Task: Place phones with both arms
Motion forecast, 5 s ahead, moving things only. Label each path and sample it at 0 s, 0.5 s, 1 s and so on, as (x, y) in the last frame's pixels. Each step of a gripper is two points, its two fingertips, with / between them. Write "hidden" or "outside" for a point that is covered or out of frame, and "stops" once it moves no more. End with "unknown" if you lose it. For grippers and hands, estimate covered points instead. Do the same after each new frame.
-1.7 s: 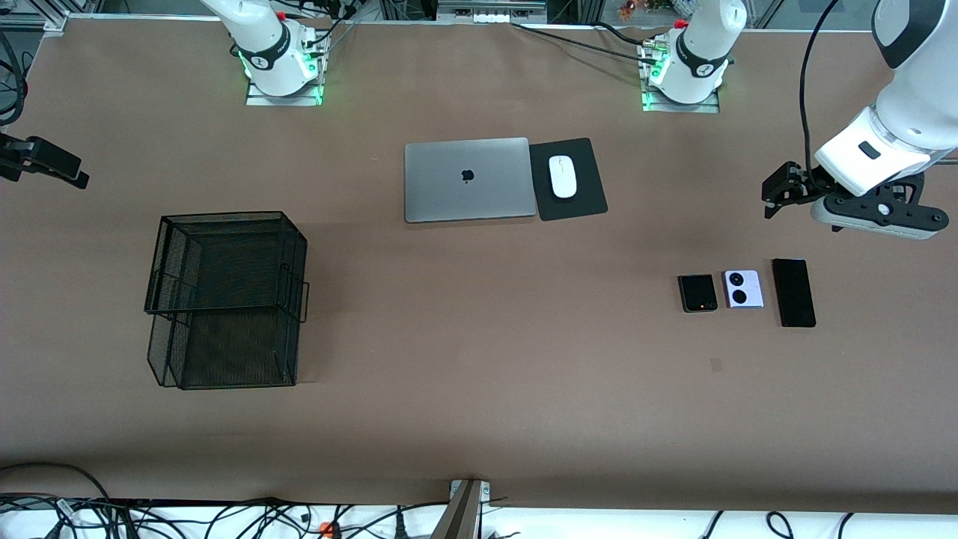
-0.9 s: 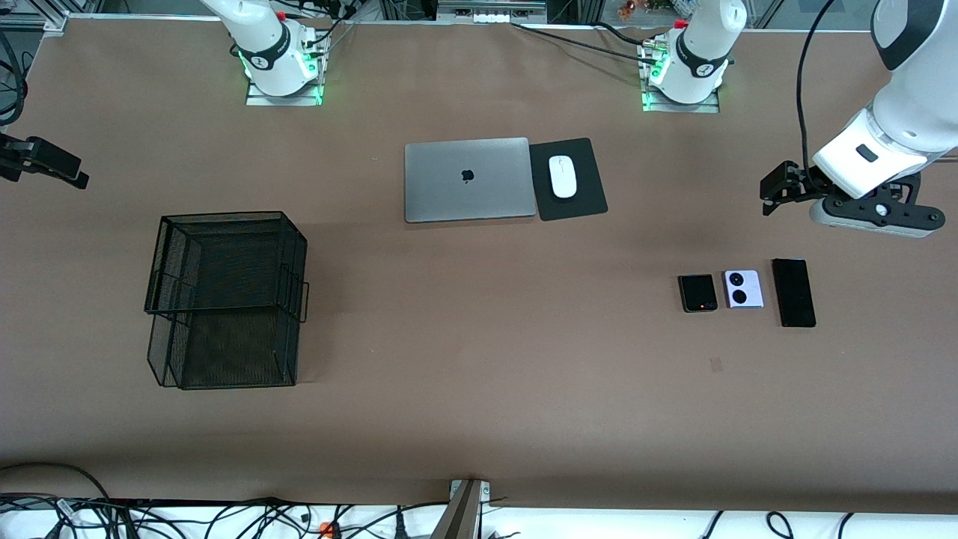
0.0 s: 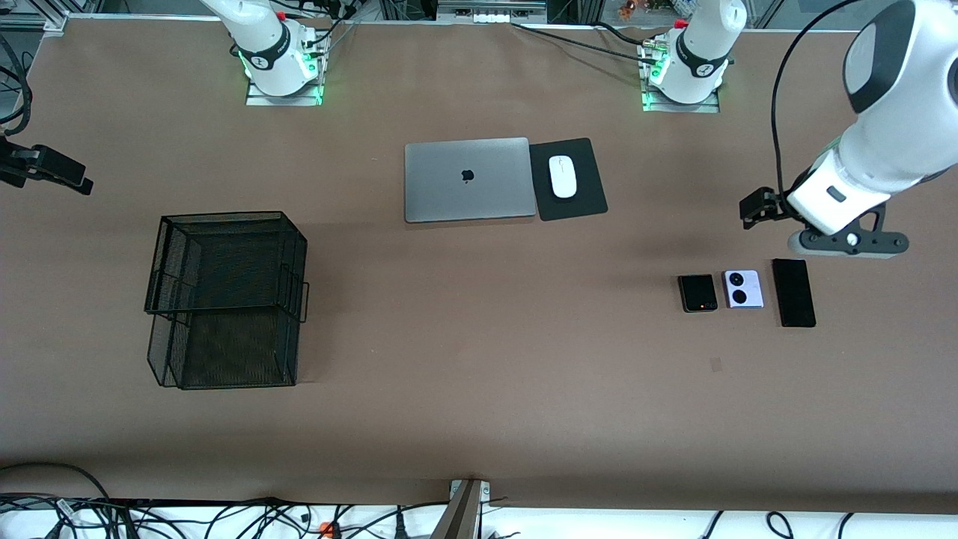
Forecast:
small black folded phone: (698, 293) (698, 293) (698, 293) (698, 293) (698, 293) (698, 293) (698, 293) (702, 296) (684, 296) (648, 293) hidden
robot's left gripper: (746, 224)/(802, 227) (730, 268)/(781, 270) (696, 305)/(739, 307) (683, 295)/(722, 296) (679, 295)/(717, 294) (676, 295)/(714, 294) (675, 295)/(709, 294) (678, 300)/(710, 299) (686, 300)/(722, 302) (590, 286)/(625, 297) (500, 279)/(534, 284)

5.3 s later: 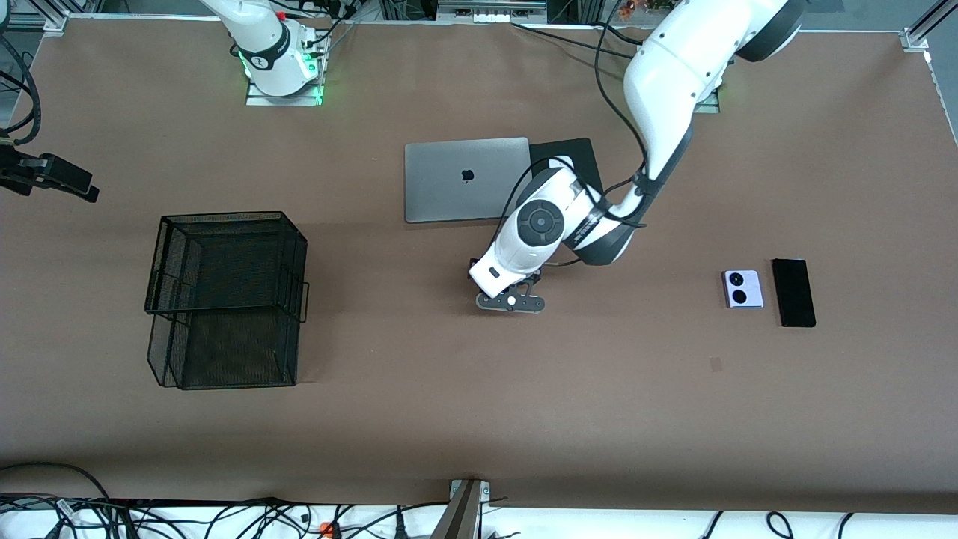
robot's left gripper: (478, 279)/(510, 282) (473, 279)/(506, 282) (482, 285)/(522, 287) (592, 282)/(638, 277) (679, 298)/(726, 291) (707, 299)/(755, 296) (725, 299)/(773, 298) (756, 278)/(808, 277) (769, 258)/(819, 258) (738, 286)/(780, 287) (727, 283)/(766, 286)
robot's right gripper: (33, 190)/(93, 196) (35, 191)/(95, 197) (55, 199)/(116, 203) (108, 227)/(166, 229) (259, 250)/(312, 252) (392, 258)/(439, 262) (449, 269)/(492, 273) (465, 273)/(505, 275) (470, 277)/(508, 280) stops

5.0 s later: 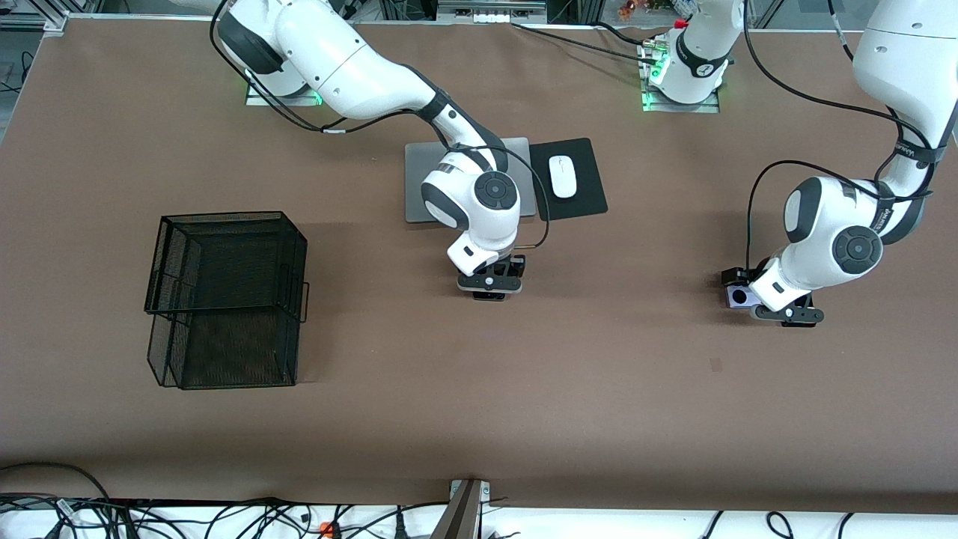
small black folded phone: (489, 281) (486, 278) (484, 275) hidden hidden hidden (196, 271) stops
lilac folded phone: (742, 289) (744, 289) (743, 289) (737, 289) (733, 289) hidden hidden hidden hidden (491, 275) hidden
robot's left gripper: (726, 283)/(766, 286) (723, 289)/(761, 291) (725, 292)/(762, 294) (721, 287)/(754, 288) (682, 295)/(717, 299) (548, 269)/(583, 266) (480, 278)/(514, 274) (471, 281)/(507, 276) (503, 288)/(543, 280) (652, 288)/(699, 284) (765, 300)/(813, 301)
robot's right gripper: (473, 279)/(504, 281) (470, 279)/(501, 282) (452, 258)/(488, 260) (310, 258)/(352, 255) (156, 261)/(199, 257) (166, 261)/(203, 261) (175, 266)/(210, 268) (149, 265)/(196, 265) (134, 261)/(184, 261) (275, 254)/(324, 262) (423, 253)/(469, 260)

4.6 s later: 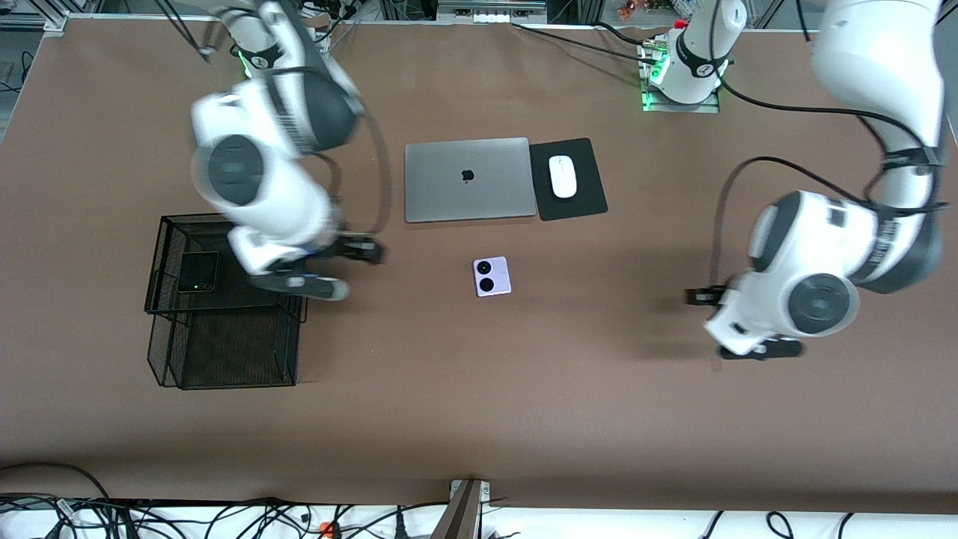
long black smartphone: hidden hidden (793, 292) (793, 292) (793, 292) (793, 292) (791, 299) (741, 295) (694, 289) (652, 283) (599, 280)
robot's left gripper: (694, 294)/(743, 290) (779, 305)/(827, 307) (786, 305)/(828, 309) (777, 298)/(817, 302) (773, 292)/(811, 297) (776, 294)/(807, 297) (771, 300)/(804, 305) (741, 298)/(775, 306) (675, 288)/(705, 296) (647, 288)/(678, 295) (562, 279)/(596, 280)
robot's right gripper: (322, 252)/(370, 261) (448, 256)/(493, 260) (464, 290)/(505, 287) (460, 294)/(498, 290) (472, 288)/(511, 281) (470, 288)/(506, 277) (471, 288)/(507, 277) (476, 281)/(512, 271) (476, 283)/(511, 274) (469, 280)/(502, 273) (390, 252)/(433, 245)

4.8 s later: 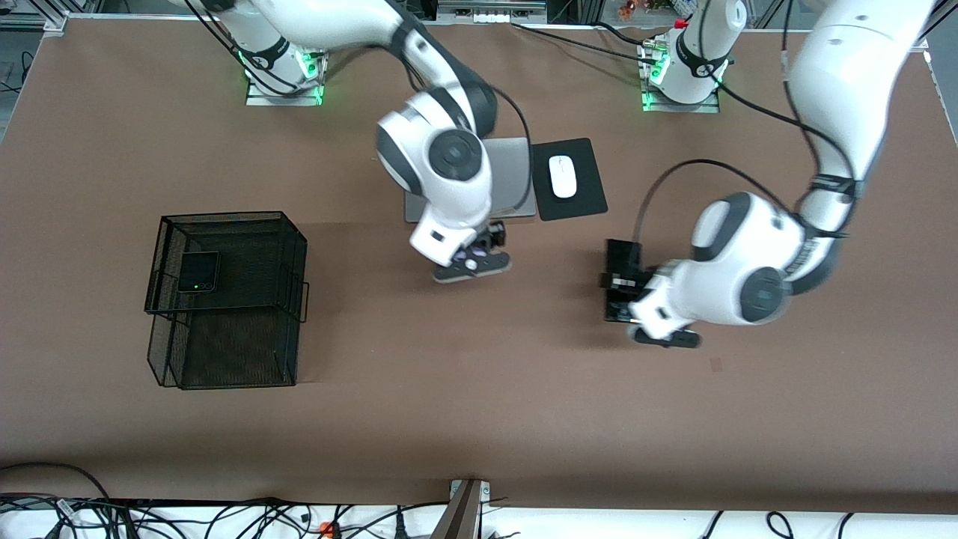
lilac folded phone: hidden hidden (196, 332) (206, 340) (219, 348) stops
long black smartphone: (623, 280) (566, 280) (508, 280) (484, 280) stops
robot's left gripper: (601, 281)/(634, 285) (502, 278)/(534, 274) (468, 281)/(499, 275) (473, 297)/(509, 290) (562, 287)/(606, 284) (705, 249)/(755, 262) (768, 213)/(829, 223) (776, 172)/(838, 180) stops
robot's right gripper: (442, 259)/(480, 252) (289, 269)/(333, 262) (186, 303)/(227, 299) (183, 340)/(223, 339) (208, 342)/(244, 343) (202, 347)/(243, 348) (166, 309)/(211, 310) (260, 283)/(307, 287) (397, 272)/(443, 267) (454, 275)/(493, 262) (463, 279)/(499, 266)

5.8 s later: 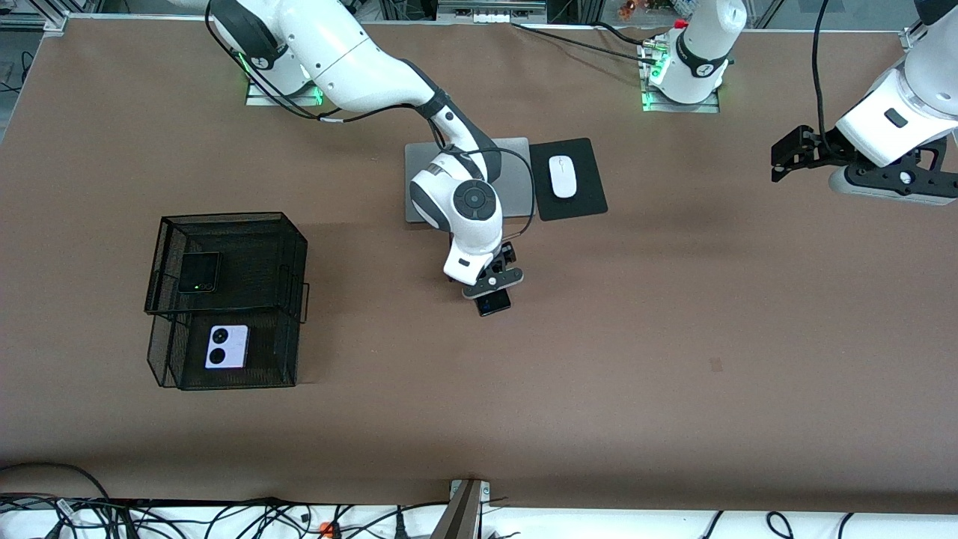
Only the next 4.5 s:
long black smartphone: (485, 280) (484, 275) (483, 270) (448, 267) (331, 265) (232, 260) (241, 261) (255, 262) stops
robot's left gripper: (775, 176)/(836, 185) (774, 176)/(835, 185) (774, 176)/(835, 184) (773, 176)/(835, 184) (773, 176)/(834, 185) (769, 175)/(831, 184) (773, 174)/(836, 183) (777, 163)/(841, 172) (780, 164)/(844, 172) (793, 165)/(857, 171)
robot's right gripper: (463, 281)/(499, 270) (467, 281)/(497, 273) (463, 275)/(494, 267) (447, 249)/(485, 244) (312, 262)/(355, 259) (196, 253)/(234, 247) (227, 253)/(261, 249) (233, 260)/(273, 256) (197, 253)/(241, 250) (122, 219)/(172, 218)

